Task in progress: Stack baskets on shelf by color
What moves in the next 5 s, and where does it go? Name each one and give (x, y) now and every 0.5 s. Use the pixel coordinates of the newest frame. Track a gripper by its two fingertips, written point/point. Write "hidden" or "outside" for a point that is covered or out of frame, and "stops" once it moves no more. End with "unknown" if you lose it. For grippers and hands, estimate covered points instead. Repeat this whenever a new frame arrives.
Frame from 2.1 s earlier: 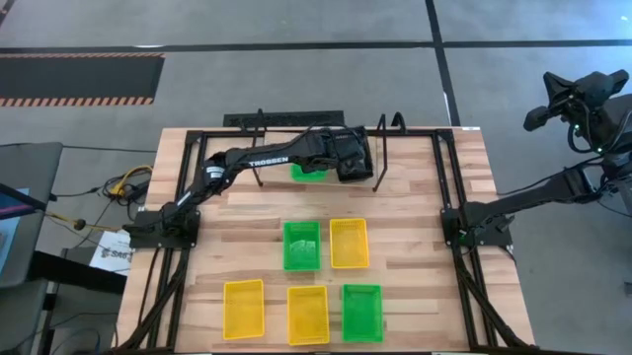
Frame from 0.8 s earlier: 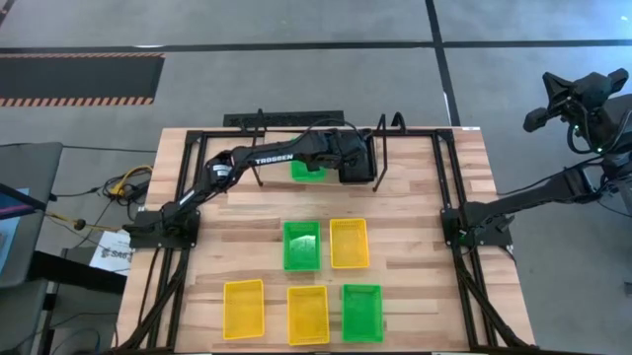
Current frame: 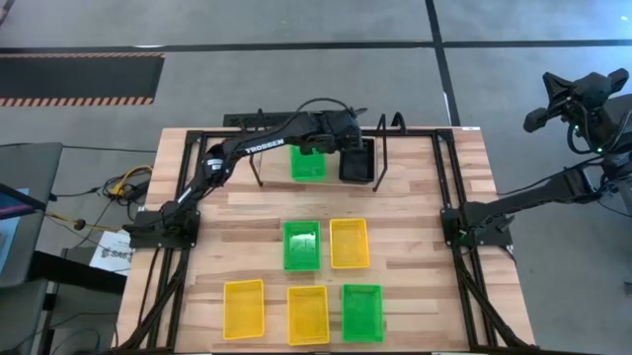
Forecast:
green plastic basket: (302, 246) (302, 246) (302, 246) (302, 246) (302, 246) (302, 246) (302, 246) (301, 246) (301, 247) (304, 221) (299, 181)
robot's left gripper: (336, 145)/(342, 145) (316, 147)/(322, 148) (274, 181)/(280, 187) (237, 205)/(241, 210) (239, 227)/(245, 228) (256, 232)/(262, 233) (268, 235)/(273, 237) (282, 253)/(287, 254) (289, 241)/(290, 242) (296, 221)/(296, 221) (277, 161)/(277, 161)
robot's right gripper: (542, 74)/(542, 74) (517, 90)/(519, 89) (461, 144)/(461, 143) (418, 192)/(418, 191) (415, 223)/(416, 223) (416, 230)/(416, 230) (410, 228)/(411, 227) (398, 217)/(399, 216) (396, 216)/(397, 215) (407, 205)/(407, 205) (433, 167)/(433, 166)

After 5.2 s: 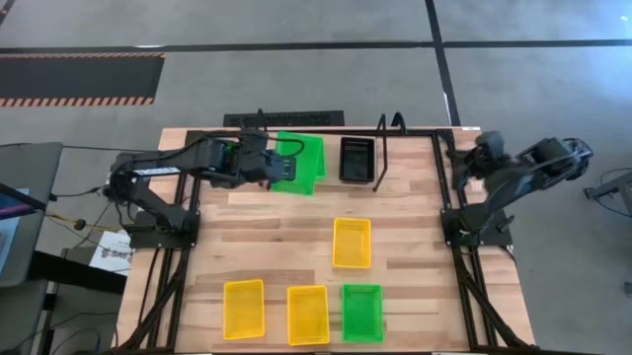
green plastic basket: (296, 164) (318, 154) (311, 150) (309, 154) (314, 157) stops
robot's left gripper: (277, 156)/(277, 156) (305, 150)/(305, 150) (293, 146)/(293, 146) (291, 150)/(291, 150) (300, 150)/(300, 150) (300, 148)/(301, 148) (301, 149)/(302, 149) (302, 145)/(306, 145) (292, 148)/(292, 148) (298, 159)/(298, 159) (300, 192)/(300, 192)
robot's right gripper: (446, 150)/(446, 150) (475, 133)/(475, 133) (474, 138)/(474, 138) (475, 132)/(475, 132) (475, 132)/(475, 132) (476, 131)/(476, 131) (476, 131)/(476, 131) (475, 132)/(475, 132) (475, 132)/(475, 132) (474, 136)/(474, 135) (472, 139)/(472, 139)

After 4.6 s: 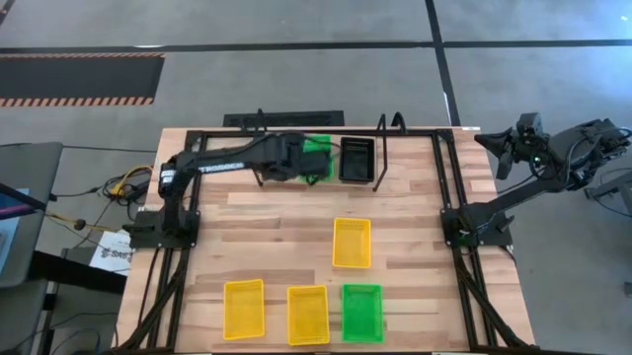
green plastic basket: (362, 314) (362, 314) (362, 314) (362, 314) (362, 314) (363, 314) (363, 315) (363, 315) (348, 243) (328, 151) (321, 139)
robot's left gripper: (297, 159)/(297, 159) (300, 201)/(300, 201) (291, 170)/(291, 170) (244, 125)/(244, 125) (231, 122)/(231, 122) (245, 135)/(245, 135) (245, 136)/(245, 136) (247, 146)/(247, 146) (239, 144)/(239, 144) stops
robot's right gripper: (473, 138)/(473, 138) (471, 142)/(471, 142) (440, 182)/(440, 181) (398, 244)/(398, 244) (400, 302)/(402, 301) (381, 309)/(393, 304) (372, 310)/(386, 305) (377, 312)/(378, 312) (350, 226)/(350, 226) (339, 129)/(340, 129) (318, 137)/(318, 137)

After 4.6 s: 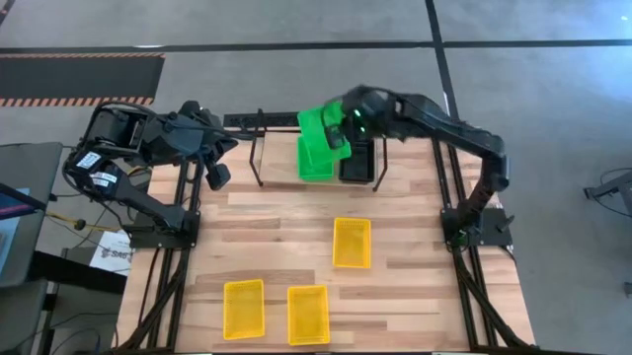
green plastic basket: (324, 133) (320, 140) (316, 148) (314, 152) (314, 155) (315, 157) (317, 159) (317, 160) (317, 159) (316, 157) (316, 152)
robot's right gripper: (338, 125)/(339, 124) (317, 141)/(317, 141) (321, 141)/(321, 140) (325, 146)/(325, 146) (325, 147)/(326, 147) (328, 148)/(328, 148) (322, 147)/(328, 145) (330, 195)/(330, 195) (316, 198)/(316, 198) (306, 185)/(306, 185) (298, 172)/(298, 172)

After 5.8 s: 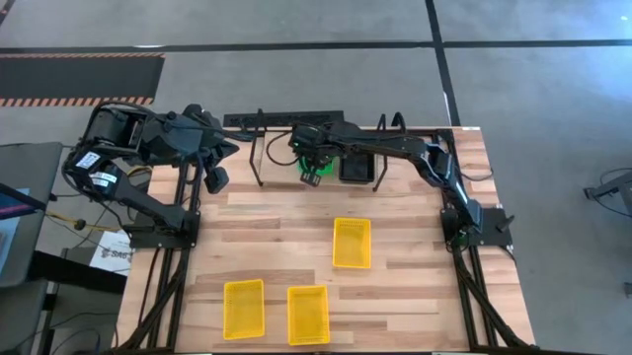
robot's right gripper: (312, 161)/(312, 161) (314, 170)/(314, 170) (321, 174)/(321, 174) (326, 164)/(326, 164) (320, 160)/(320, 160) (311, 171)/(311, 171) (321, 194)/(321, 194) (324, 183)/(324, 183) (328, 179)/(328, 179) (365, 197)/(365, 197) (374, 235)/(378, 233)

